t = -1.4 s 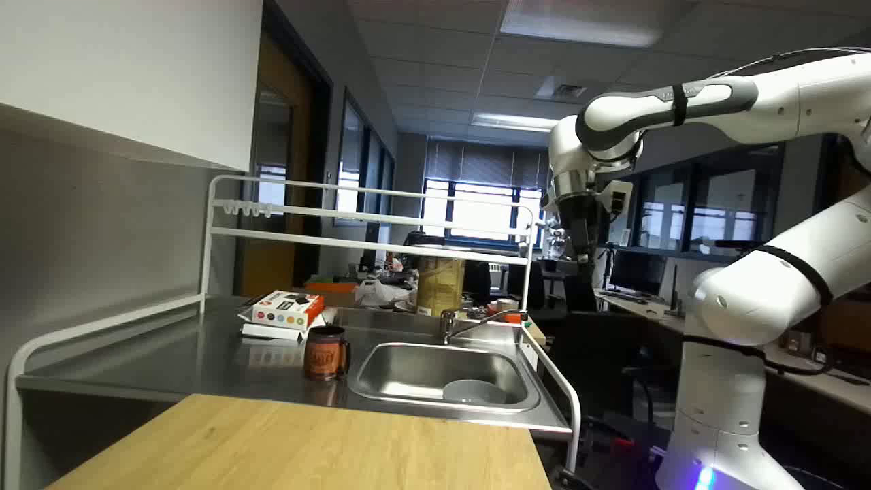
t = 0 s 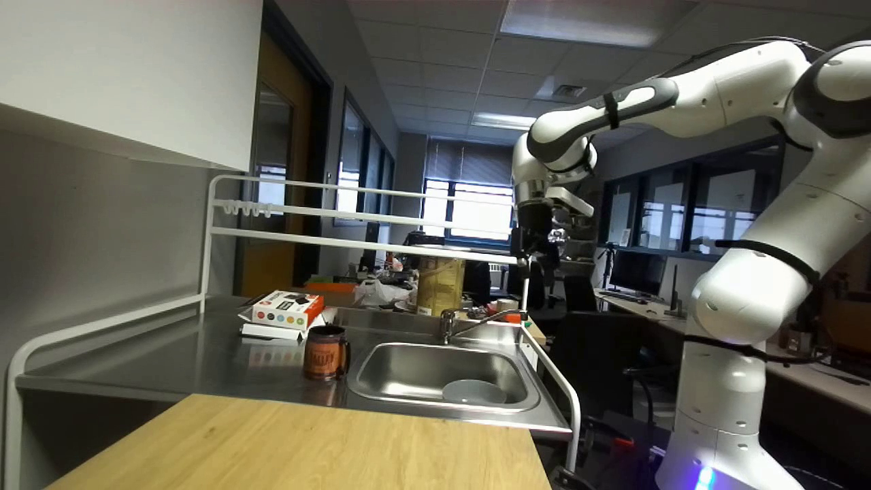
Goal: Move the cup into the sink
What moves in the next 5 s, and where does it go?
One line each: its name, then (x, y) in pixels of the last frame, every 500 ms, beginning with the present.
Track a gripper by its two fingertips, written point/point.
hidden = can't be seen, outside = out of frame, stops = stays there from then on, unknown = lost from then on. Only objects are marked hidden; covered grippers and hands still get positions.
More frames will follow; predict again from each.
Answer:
gripper: (549, 285)/(526, 279) (490, 287)/(456, 284) (444, 292)/(408, 290) (395, 301)/(358, 298) (359, 321)/(322, 318) (358, 320)/(323, 318) (366, 318)/(332, 316) (374, 342)/(339, 344) (364, 351)/(346, 353) (360, 349)/(346, 350) (353, 345)/(348, 346)

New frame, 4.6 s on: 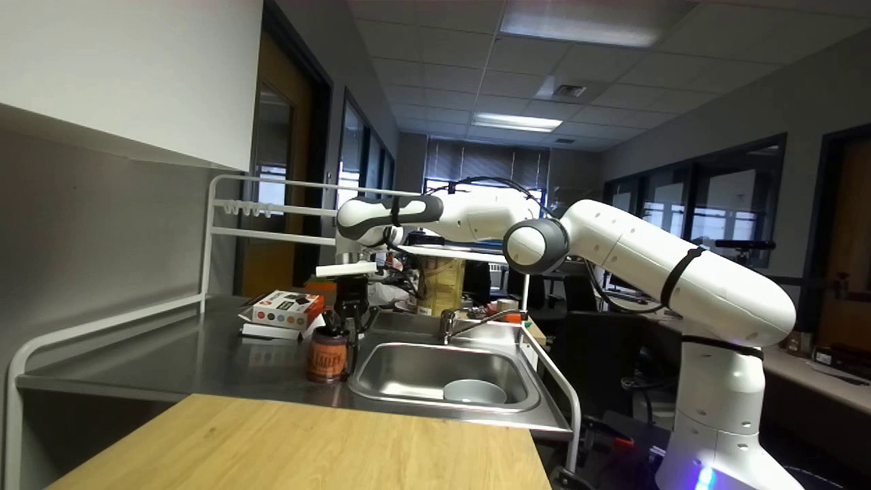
orange and black mug: (329, 354) (336, 335) (343, 317) (369, 296) (392, 306) (413, 334) (421, 362) (415, 384) (412, 404) (416, 411) (418, 414)
gripper: (359, 349)/(346, 350) (353, 344)/(349, 344) (361, 317)/(357, 317) (385, 289)/(382, 289) (408, 300)/(405, 300) (431, 323)/(428, 324) (448, 373)/(444, 373) (434, 403)/(430, 402) (431, 405)/(427, 405) (435, 411)/(431, 411) (441, 404)/(419, 405)

